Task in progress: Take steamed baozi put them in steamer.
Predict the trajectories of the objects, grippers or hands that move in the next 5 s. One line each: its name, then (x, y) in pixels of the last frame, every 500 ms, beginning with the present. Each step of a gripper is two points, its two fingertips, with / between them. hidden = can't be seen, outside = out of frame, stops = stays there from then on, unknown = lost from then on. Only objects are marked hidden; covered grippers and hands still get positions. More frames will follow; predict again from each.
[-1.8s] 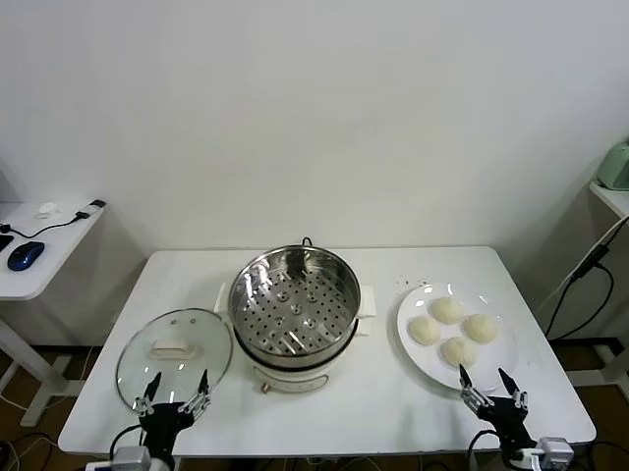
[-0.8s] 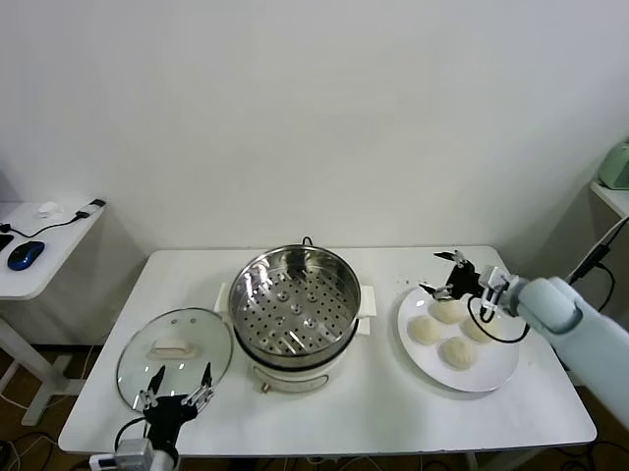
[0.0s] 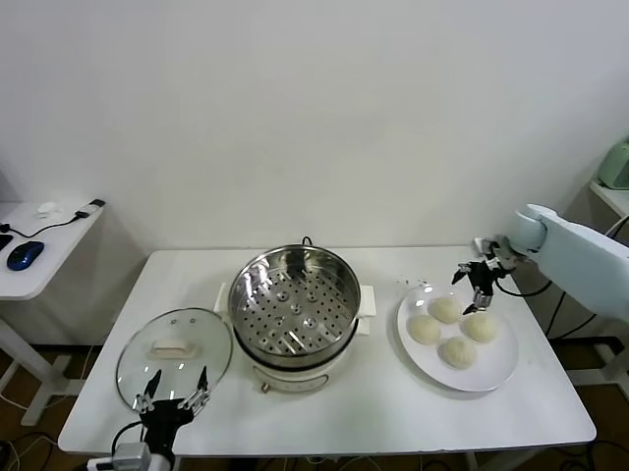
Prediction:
white steamed baozi: (447, 310) (445, 310) (444, 310) (438, 278) (360, 231) (302, 269) (297, 277) stops
robot's left gripper: (161, 370)/(204, 366) (163, 375)/(207, 370) (163, 377)/(207, 373) (164, 375)/(209, 372) (171, 374)/(215, 372) (173, 374)/(217, 372) (173, 375)/(217, 374) (173, 373)/(217, 372) (172, 372)/(216, 370) (168, 369)/(213, 367) (170, 374)/(215, 372)
robot's right gripper: (454, 285)/(463, 315) (449, 293)/(457, 322) (448, 297)/(453, 322) (435, 257)/(442, 282) (325, 231)/(350, 252) (285, 266)/(316, 273) (282, 275)/(311, 281) (281, 271)/(316, 280) (338, 228)/(369, 250) (429, 280)/(446, 314) (436, 310)/(444, 344)

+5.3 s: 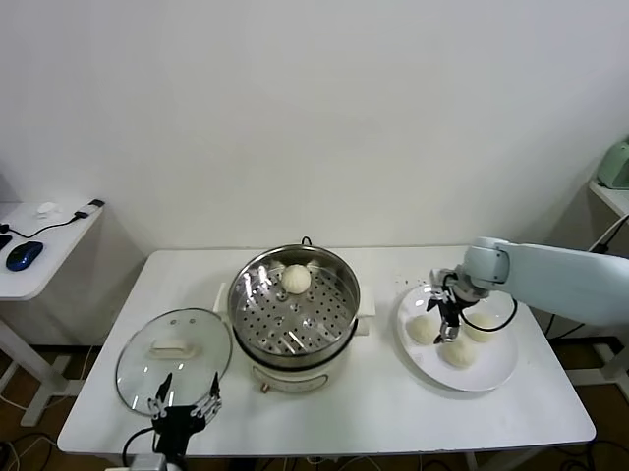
white steamed baozi: (424, 330) (422, 330) (426, 312) (351, 257) (282, 278) (266, 292) (262, 299) (259, 305) stops
white steamed baozi: (458, 352) (458, 352) (458, 352) (458, 352) (458, 352) (458, 352) (458, 352) (458, 352) (458, 352) (458, 352) (444, 327)
robot's right gripper: (429, 312)/(435, 344) (424, 314)/(428, 342) (424, 291)/(429, 315) (339, 234)/(343, 262) (273, 270)/(277, 300) (260, 289)/(263, 318) (269, 276)/(276, 312) (389, 260)/(401, 295) (455, 314)/(467, 350) (463, 332)/(472, 367) (459, 337)/(465, 366)

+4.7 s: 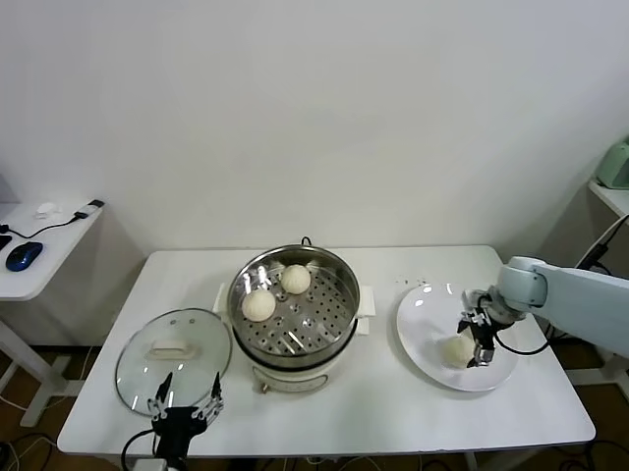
white steamed baozi: (458, 352) (434, 309) (410, 266) (374, 270) (329, 305) (290, 336) stops
white steamed baozi: (480, 328) (480, 328) (480, 328) (480, 328) (480, 328) (480, 328) (480, 328) (480, 328) (480, 328) (480, 328) (460, 315)
robot's right gripper: (461, 334)/(469, 368) (459, 333)/(466, 361) (425, 256)/(438, 284) (312, 265)/(343, 285) (281, 324)/(316, 332) (273, 328)/(313, 336) (353, 259)/(387, 281) (469, 267)/(490, 299) (488, 301)/(501, 333) (478, 311)/(490, 342) (478, 313)/(488, 339)

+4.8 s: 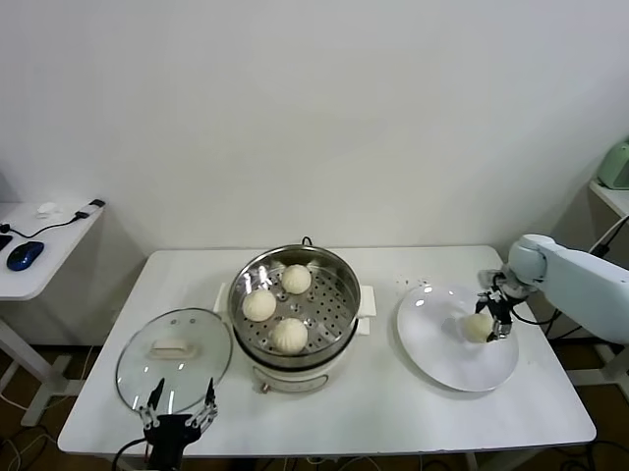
white steamed baozi: (480, 328) (431, 296) (382, 265) (335, 277) (324, 301) stops
robot's left gripper: (164, 379)/(211, 377) (166, 375)/(213, 374) (171, 364)/(218, 363) (167, 358)/(214, 357) (169, 360)/(215, 359) (169, 361)/(215, 360) (165, 356)/(212, 355) (163, 346)/(210, 346) (154, 335)/(202, 336) (127, 334)/(175, 342) (141, 348)/(167, 366)
robot's right gripper: (479, 314)/(489, 342) (469, 291)/(478, 317) (390, 235)/(398, 264) (335, 266)/(342, 295) (325, 289)/(331, 317) (319, 280)/(327, 314) (331, 180)/(320, 214) (428, 167)/(400, 192) (482, 243)/(448, 256) (497, 346)/(461, 351) (491, 362)/(454, 365)

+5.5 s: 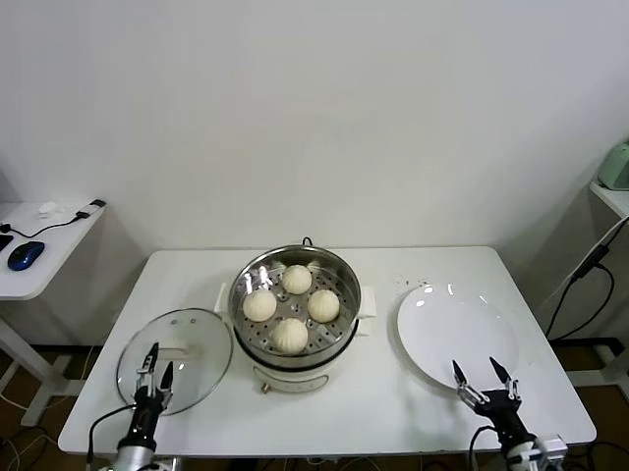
glass lid with cream handle: (174, 361) (174, 361) (174, 361) (168, 353) (154, 333) (151, 314) (194, 298) (255, 294) (277, 296) (288, 299) (295, 301)
robot's left gripper: (157, 344)/(172, 363) (158, 329)/(170, 348) (159, 330)/(167, 345) (162, 338)/(164, 341) (151, 324)/(152, 325) (120, 283)/(122, 285) (167, 264)/(169, 266) (232, 261)/(233, 264) (281, 263)/(282, 266) (287, 268)/(287, 271) (283, 269)/(284, 271)
robot's right gripper: (489, 361)/(451, 364) (494, 366)/(456, 368) (488, 367)/(450, 370) (484, 368)/(447, 371) (486, 369)/(448, 372) (488, 365)/(449, 369) (485, 360)/(447, 365) (479, 361)/(441, 366) (477, 366)/(439, 370) (479, 368)/(441, 372) (478, 372)/(440, 375)

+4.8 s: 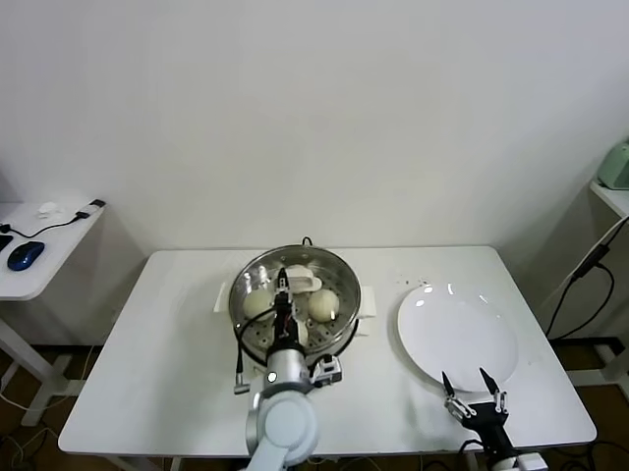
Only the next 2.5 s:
robot's left gripper: (283, 269)/(284, 271) (284, 271)/(285, 274) (283, 261)/(288, 279) (261, 259)/(278, 286) (179, 276)/(219, 295) (159, 332)/(200, 337)
robot's right gripper: (479, 371)/(441, 375) (477, 371)/(439, 375) (475, 370)/(437, 374) (475, 366)/(437, 370) (484, 350)/(445, 352) (487, 351)/(448, 352)

